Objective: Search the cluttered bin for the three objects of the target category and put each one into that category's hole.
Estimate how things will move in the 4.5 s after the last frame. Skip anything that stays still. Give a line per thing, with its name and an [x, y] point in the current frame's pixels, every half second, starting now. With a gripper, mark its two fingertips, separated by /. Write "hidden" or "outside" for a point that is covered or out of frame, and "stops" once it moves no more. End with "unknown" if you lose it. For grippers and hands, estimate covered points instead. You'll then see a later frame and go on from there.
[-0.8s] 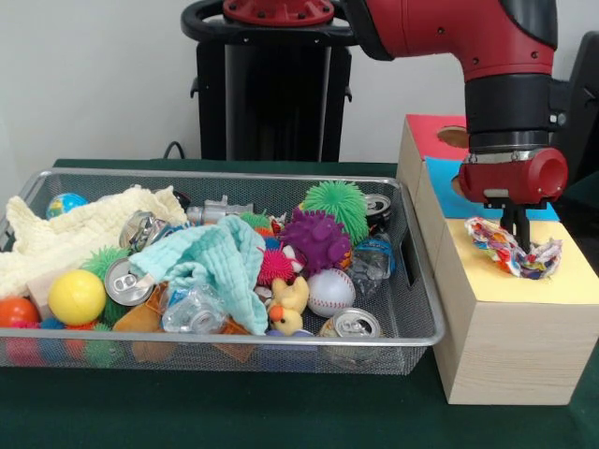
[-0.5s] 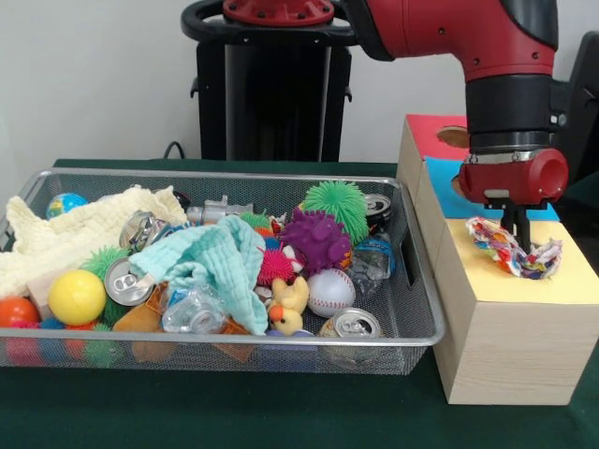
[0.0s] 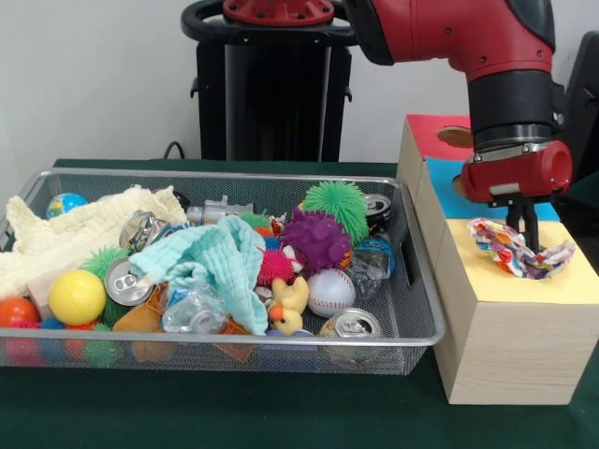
crumpled colorful wrapper: [519, 252] [516, 253] [514, 255] [511, 260] [505, 269] [506, 272] [510, 273] stops
gripper: [517, 264]/[517, 264] [510, 266]/[510, 266] [500, 277]/[500, 277] [488, 293]/[488, 293] [479, 305]/[479, 305] [484, 304]/[484, 304] [513, 312]/[492, 308] [523, 312]/[491, 307] stops

